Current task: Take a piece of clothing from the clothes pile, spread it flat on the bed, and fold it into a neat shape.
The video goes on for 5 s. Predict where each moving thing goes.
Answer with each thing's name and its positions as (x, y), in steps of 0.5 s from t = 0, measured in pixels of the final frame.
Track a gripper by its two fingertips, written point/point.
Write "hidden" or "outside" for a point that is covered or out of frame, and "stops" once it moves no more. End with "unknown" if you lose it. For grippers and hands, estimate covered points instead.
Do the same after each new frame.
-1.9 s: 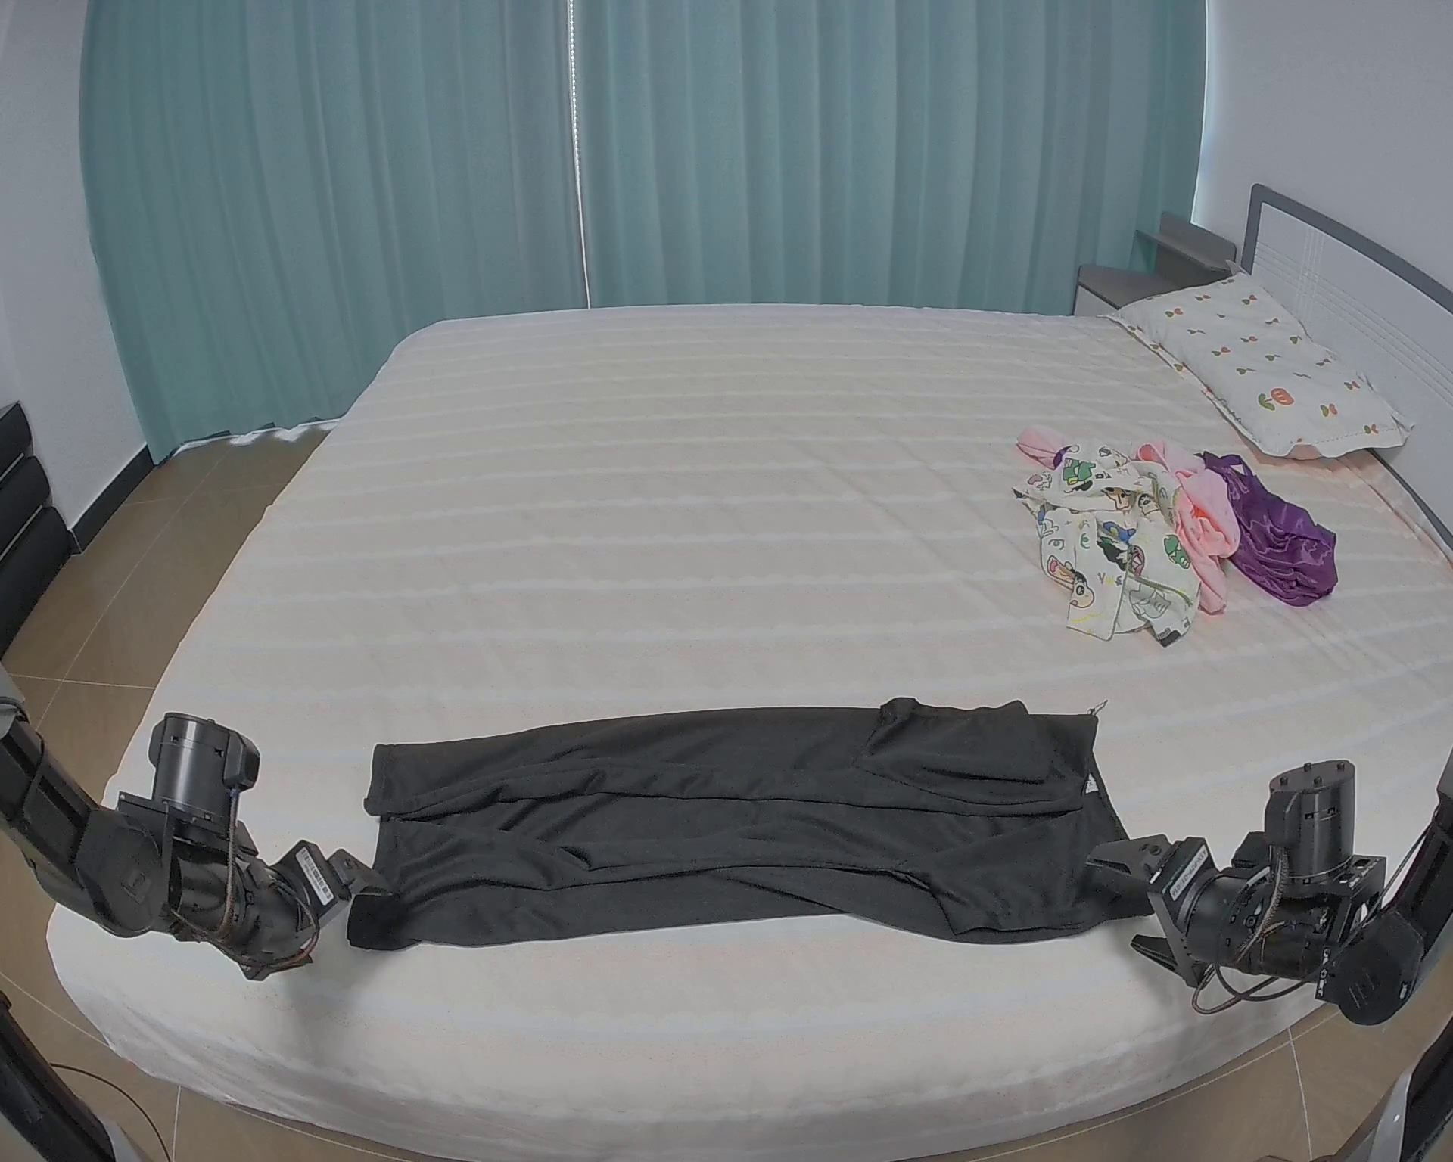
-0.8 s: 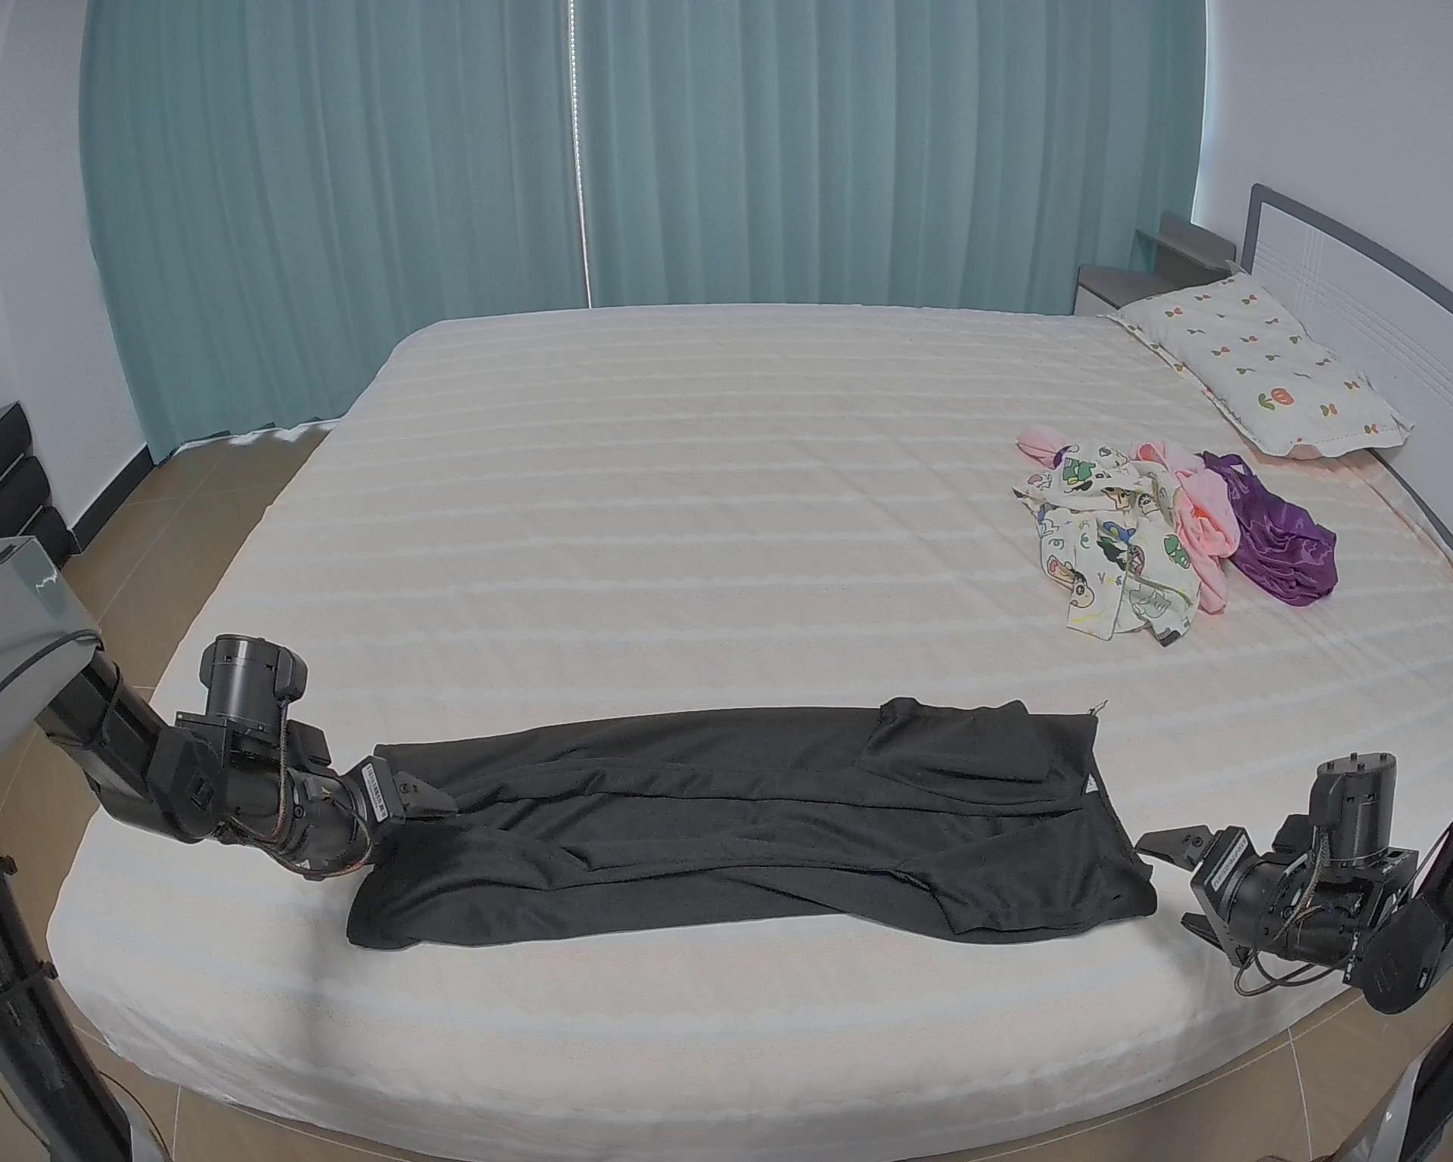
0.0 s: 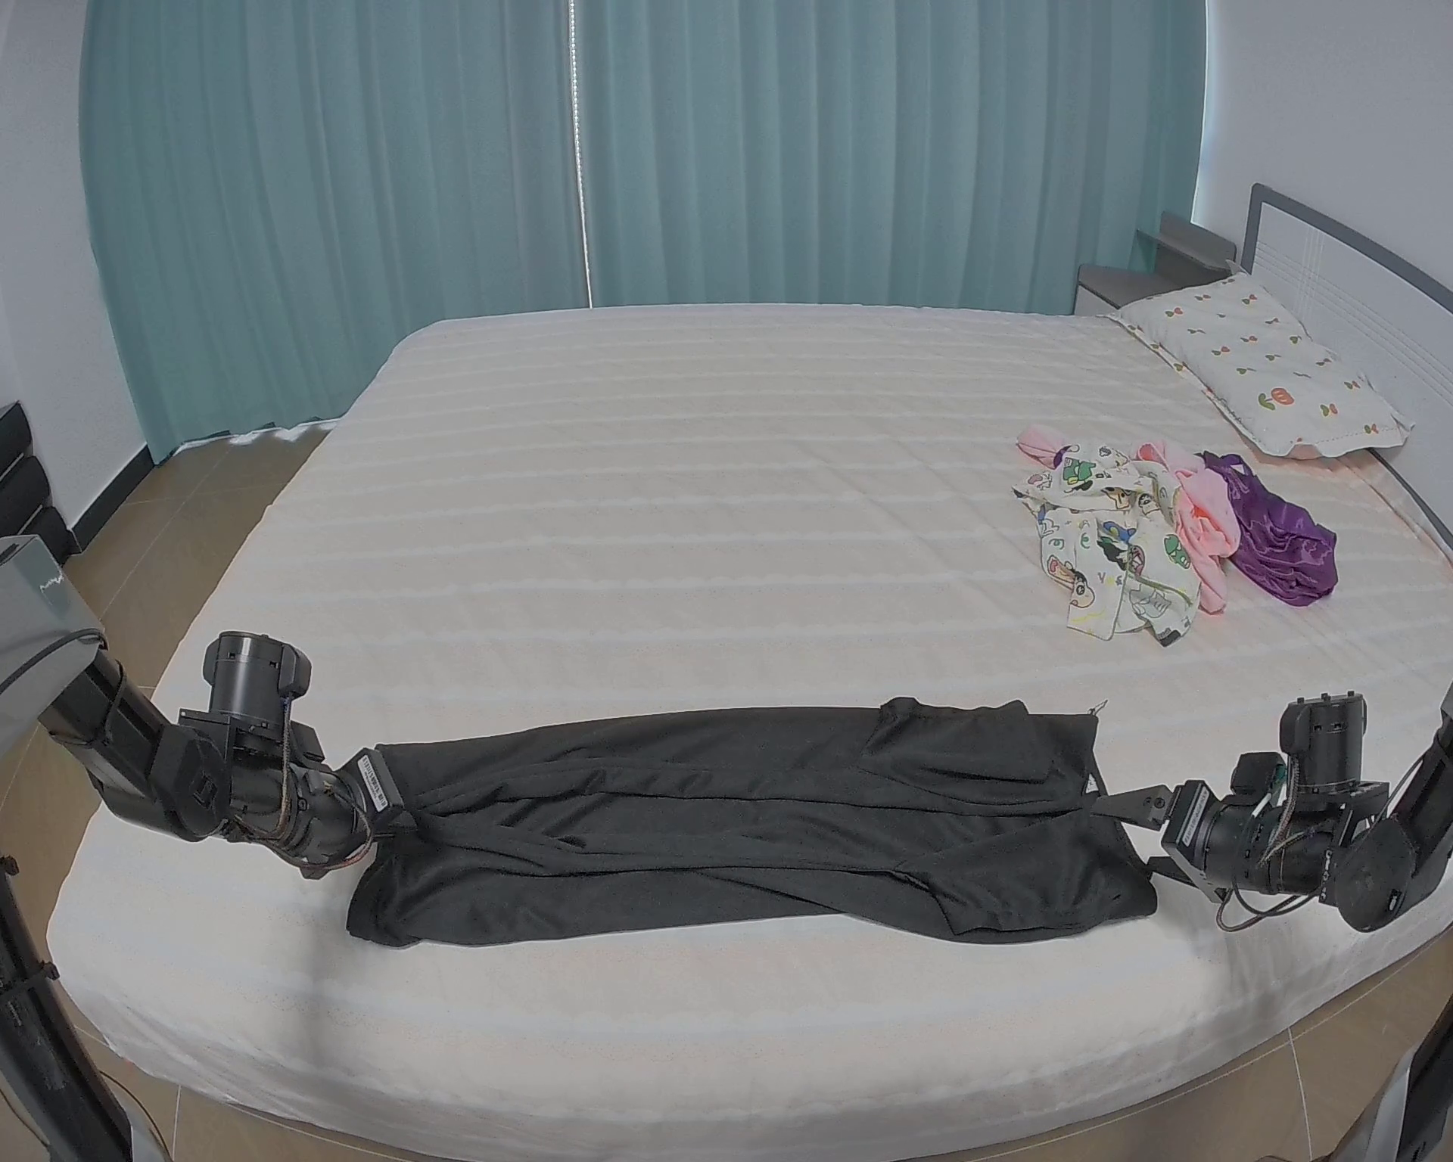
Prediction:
robot's left gripper: (409, 827)/(413, 824) (400, 814)/(404, 811) (393, 812)/(397, 809) (392, 813)/(396, 809) (388, 815)/(392, 811) (378, 816)/(382, 812) (381, 820)/(385, 816) stops
robot's right gripper: (1100, 802)/(1153, 856) (1074, 792)/(1126, 840) (1086, 817)/(1101, 830) (1099, 805)/(1102, 807) (1118, 773)/(1120, 776) (1131, 762)/(1133, 764) (1081, 757)/(1124, 803) (1049, 779)/(1079, 806) (1080, 768)/(1083, 771) (1093, 749)/(1096, 752) (1086, 755)/(1089, 758)

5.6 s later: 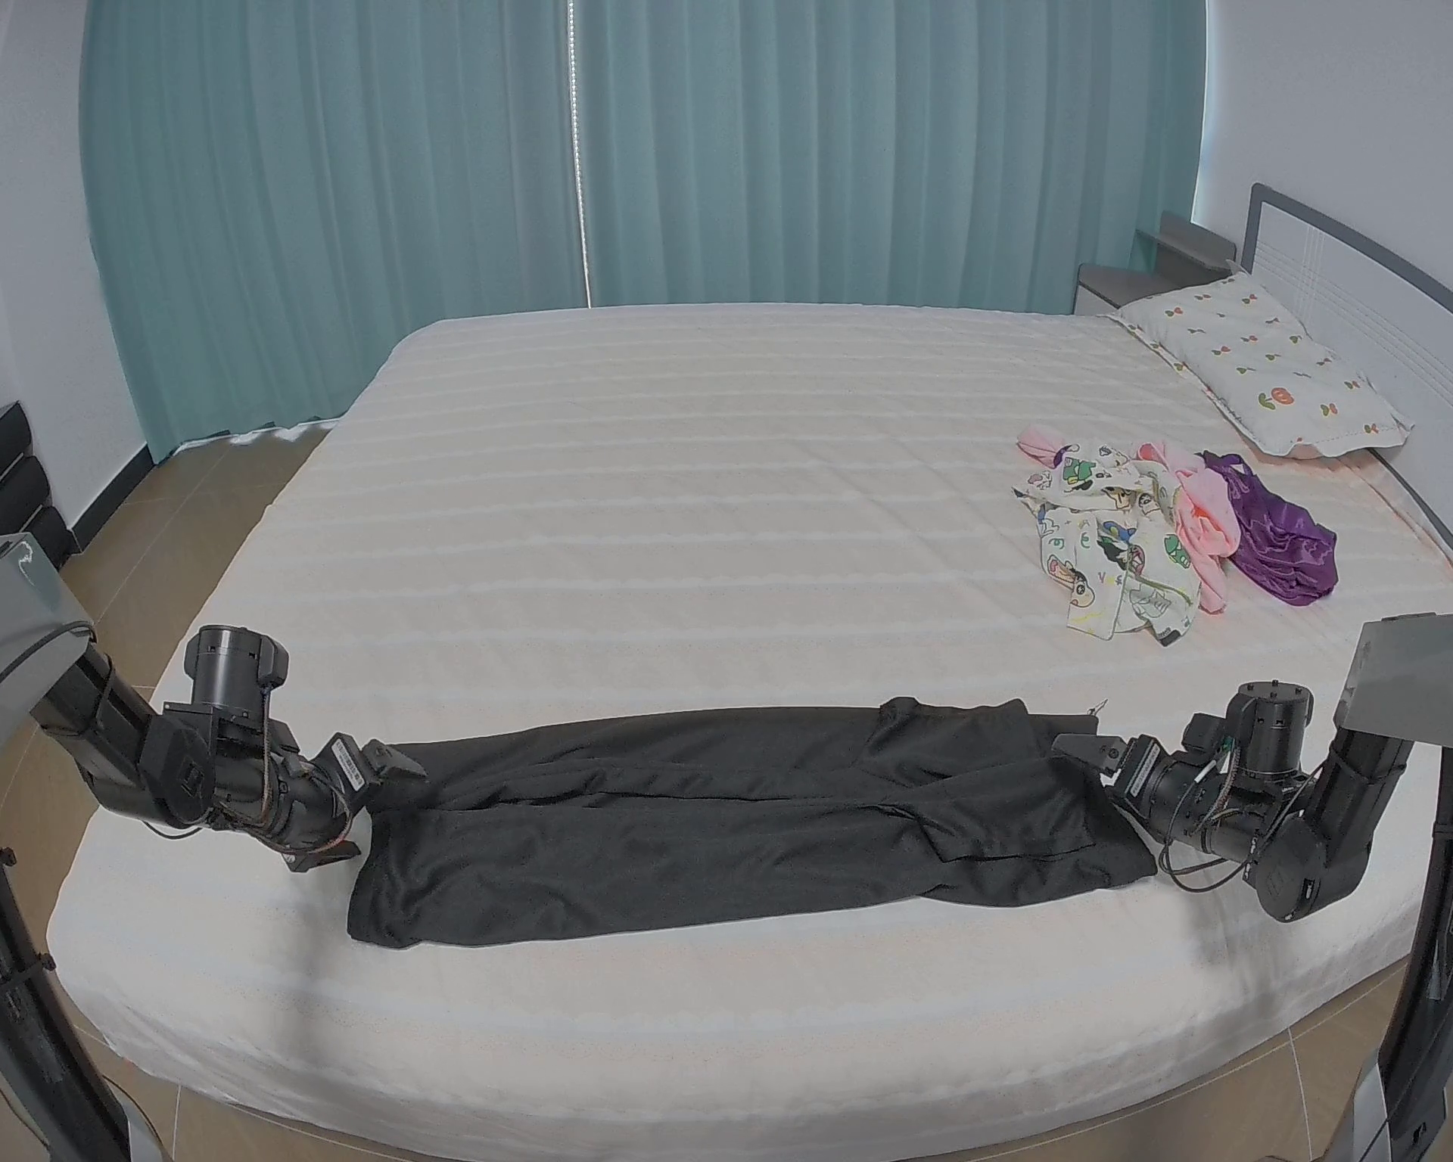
robot's left gripper: (357, 846)/(421, 776) (348, 798)/(408, 721) (379, 817)/(419, 771) (388, 780)/(392, 776) (384, 779)/(388, 774) (381, 782)/(385, 777) (361, 814)/(409, 754) (340, 802)/(415, 758) (377, 800)/(460, 776) (383, 819)/(468, 804) (415, 817)/(421, 816)
robot's right gripper: (1064, 735)/(1110, 783) (1085, 711)/(1126, 768) (1075, 711)/(1116, 768) (1051, 696)/(1097, 754) (1053, 736)/(1055, 739) (1078, 746)/(1081, 749) (1054, 714)/(1099, 770) (1094, 761)/(1143, 823) (1115, 779)/(1157, 847) (1116, 794)/(1154, 863) (1118, 795)/(1156, 865)

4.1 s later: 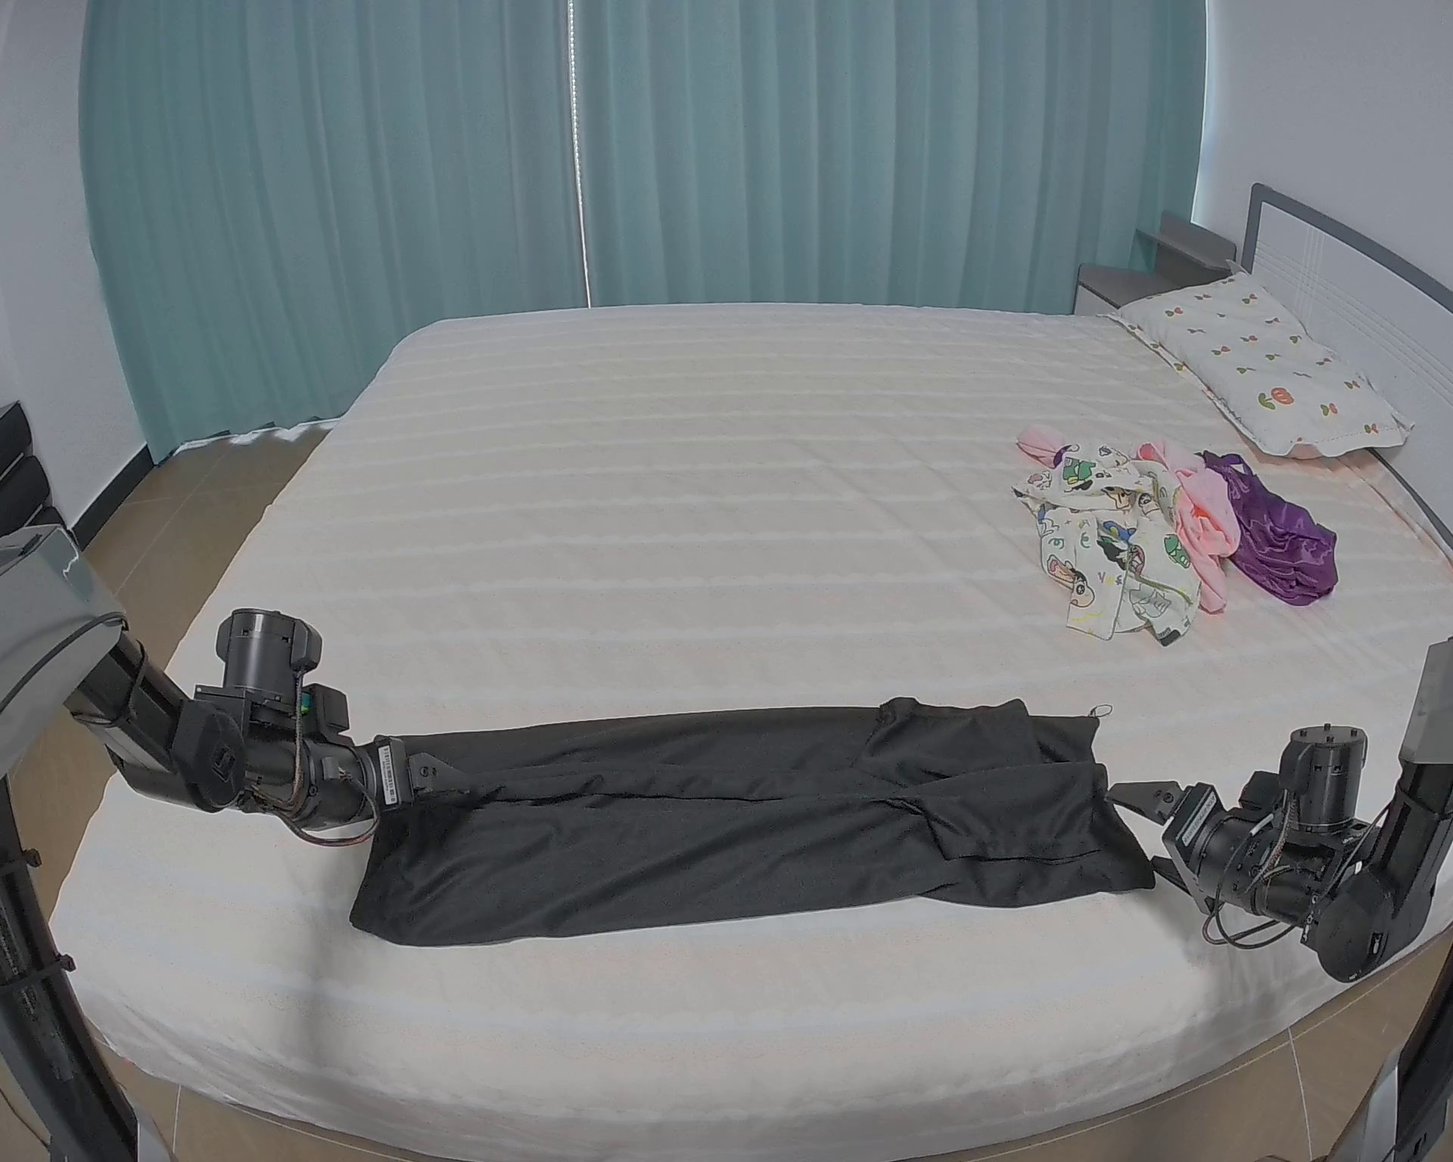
black long-sleeved garment: (754, 817) (753, 817) (752, 817) (718, 819) (697, 820) (688, 822) (690, 824) (652, 824) (597, 826) (543, 828) (544, 829)
robot's left gripper: (380, 805)/(464, 784) (383, 818)/(469, 803) (411, 815)/(418, 814) (361, 789)/(368, 788) (321, 788)/(327, 786) (364, 762)/(371, 759) (440, 760)/(448, 756) (536, 737)/(545, 733) (619, 730)/(629, 726) (637, 735)/(661, 723) (629, 730)/(724, 645)

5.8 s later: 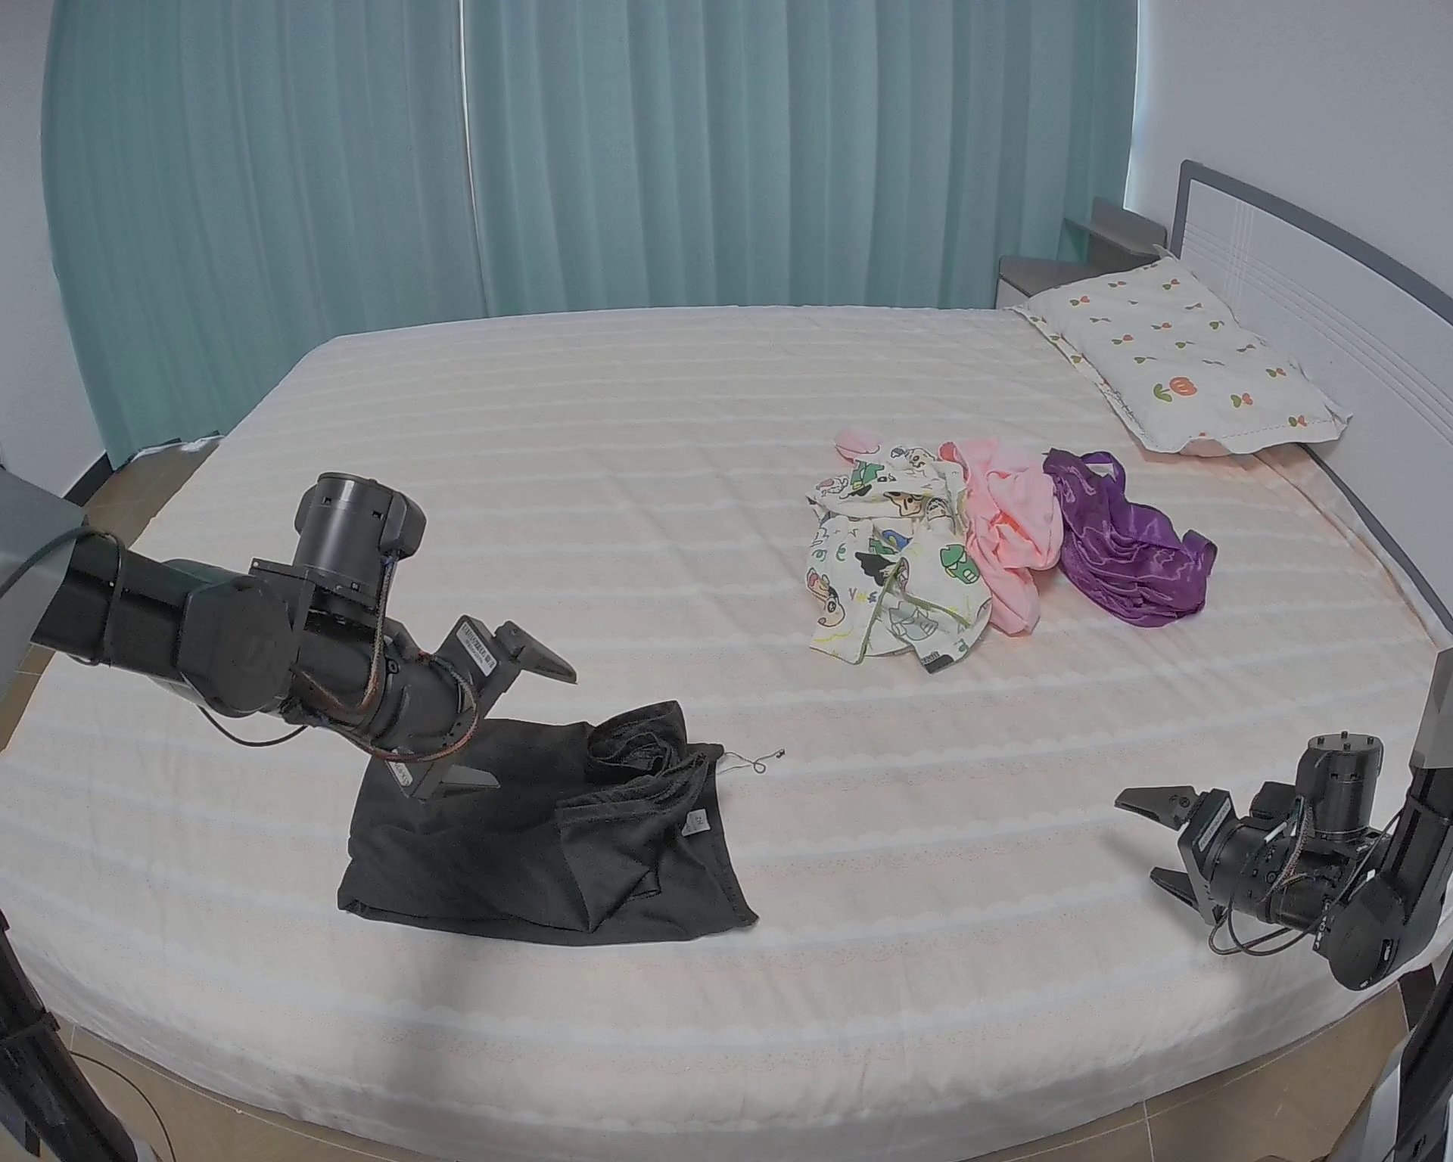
black long-sleeved garment: (547, 831) (566, 832) (638, 834) (722, 835) (768, 833) (815, 831) (833, 829) (833, 827) stops
robot's left gripper: (498, 779)/(574, 678) (452, 800)/(511, 693) (395, 811)/(437, 702) (391, 828)/(428, 717) (389, 836)/(425, 726) stops
robot's right gripper: (1125, 792)/(1157, 865) (1104, 793)/(1141, 863) (1006, 806)/(1072, 865) (893, 782)/(987, 832) (858, 791)/(966, 825) (945, 819)/(1049, 852) (1006, 856)/(1102, 888) (1049, 801)/(1138, 844) (991, 712)/(1072, 778) (874, 702)/(956, 771) (899, 616)/(964, 691)

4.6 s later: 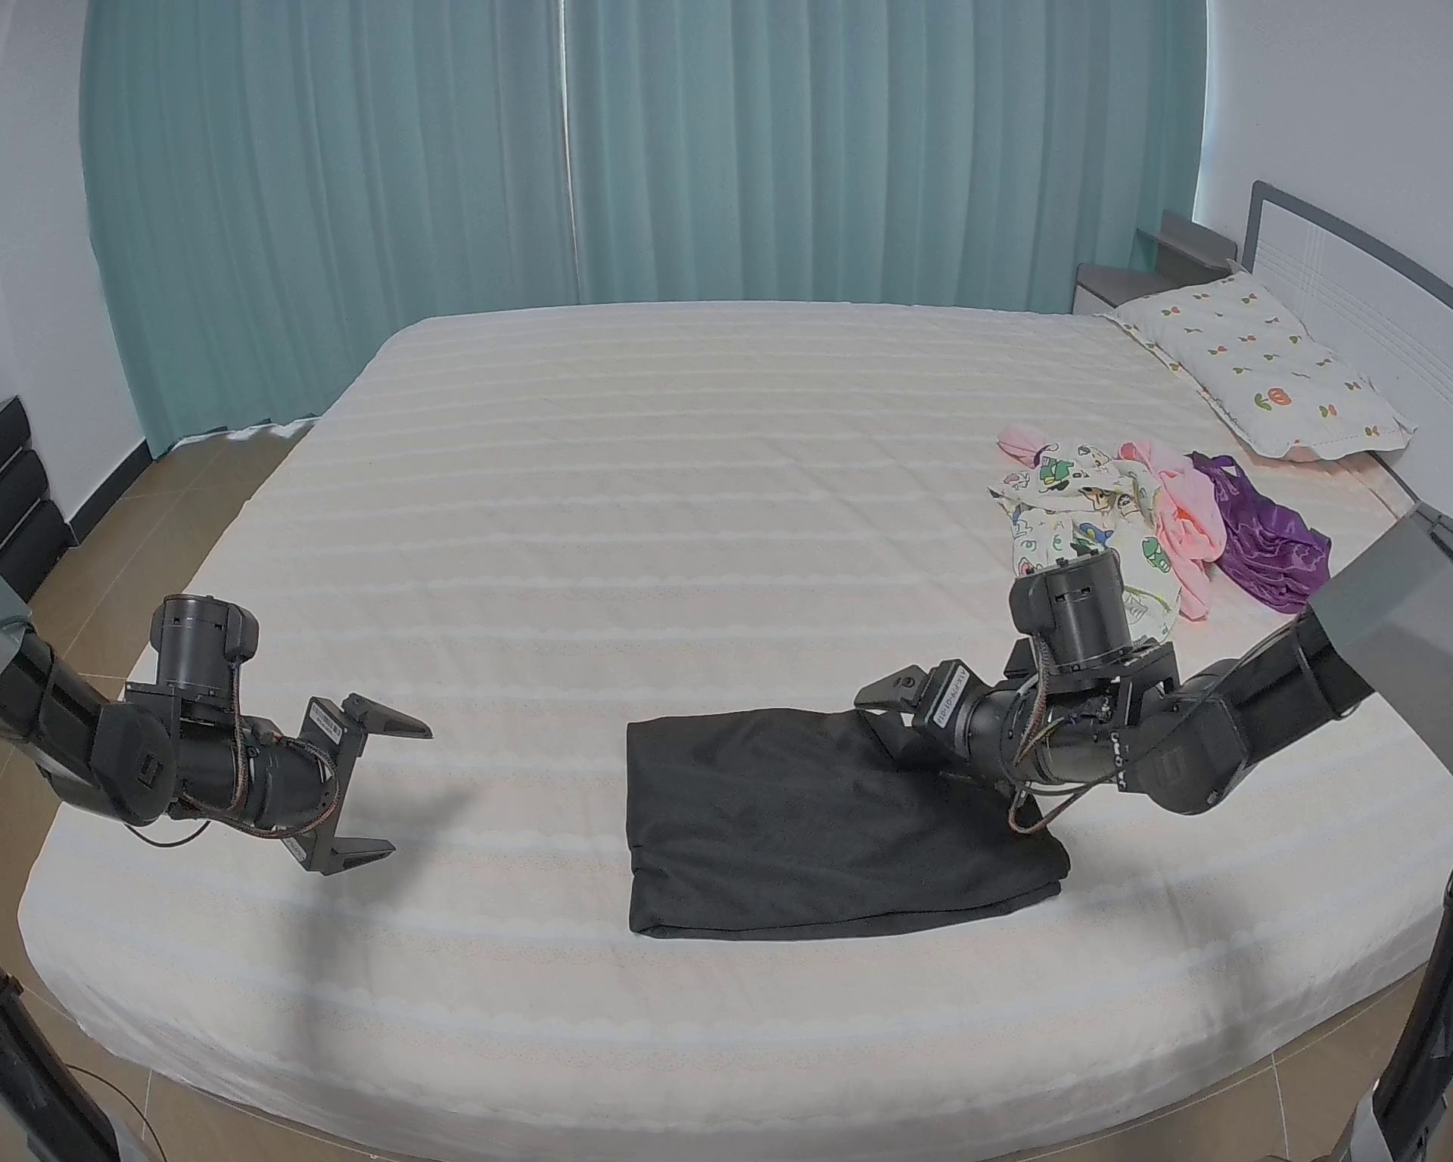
robot's right gripper: (867, 691)/(947, 760) (917, 610)/(979, 686) (952, 641)/(1012, 712) (994, 674)/(997, 678) (1003, 678)/(1010, 688) (954, 649)/(1008, 717) (985, 687)/(989, 692) (1001, 686)/(1005, 691) (1022, 701)/(1027, 706) (985, 658)/(1042, 719) (998, 764)/(1057, 812)

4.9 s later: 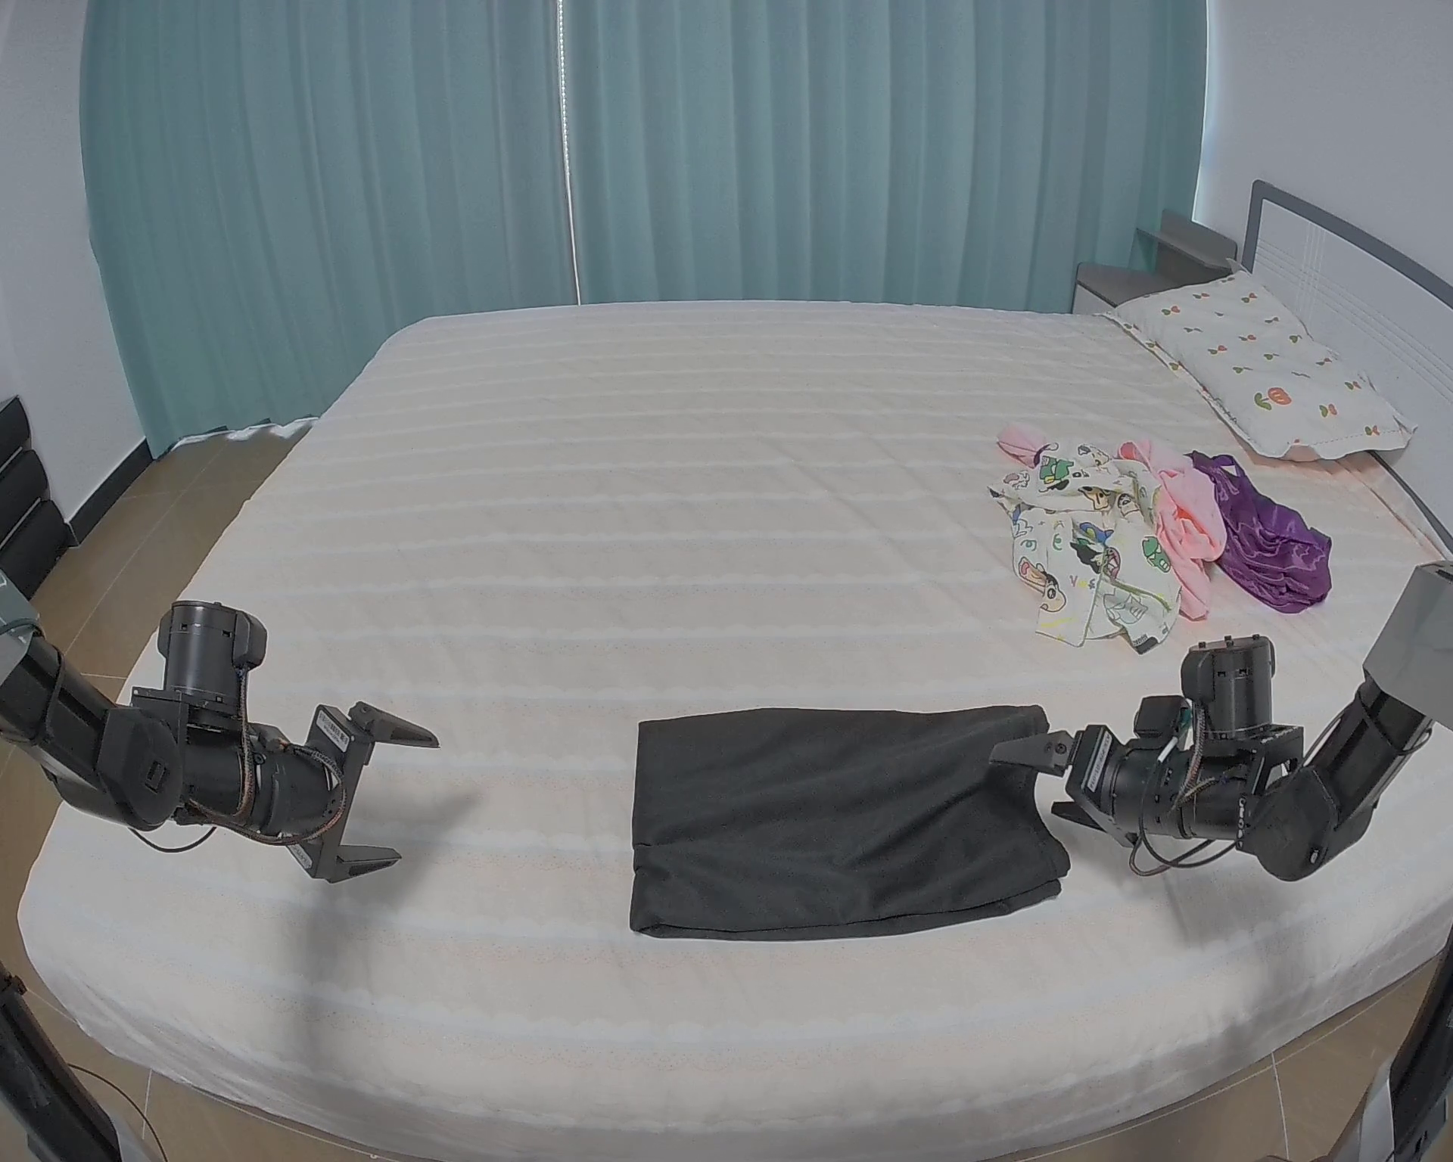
black long-sleeved garment: (842, 819) (842, 819) (845, 821) (847, 822) (847, 822) (847, 822) (854, 823) (865, 824) (876, 826) (910, 828) (940, 835)
robot's left gripper: (398, 852)/(436, 743) (399, 851)/(435, 740) (400, 852)/(436, 742) (400, 852)/(435, 741) (402, 852)/(437, 741) (403, 854)/(438, 743) (406, 856)/(442, 746) (407, 858)/(444, 747) (417, 859)/(450, 745) (419, 857)/(451, 741) (428, 864)/(463, 747)
robot's right gripper: (998, 745)/(1056, 798) (1016, 808)/(1032, 821) (1057, 846)/(1060, 848) (1059, 844)/(1082, 862) (1061, 719)/(1110, 784) (987, 752)/(1043, 797) (897, 772)/(961, 803) (909, 794)/(917, 797) (957, 795)/(965, 800) (1008, 786)/(1015, 792) (1037, 790)/(1043, 796)

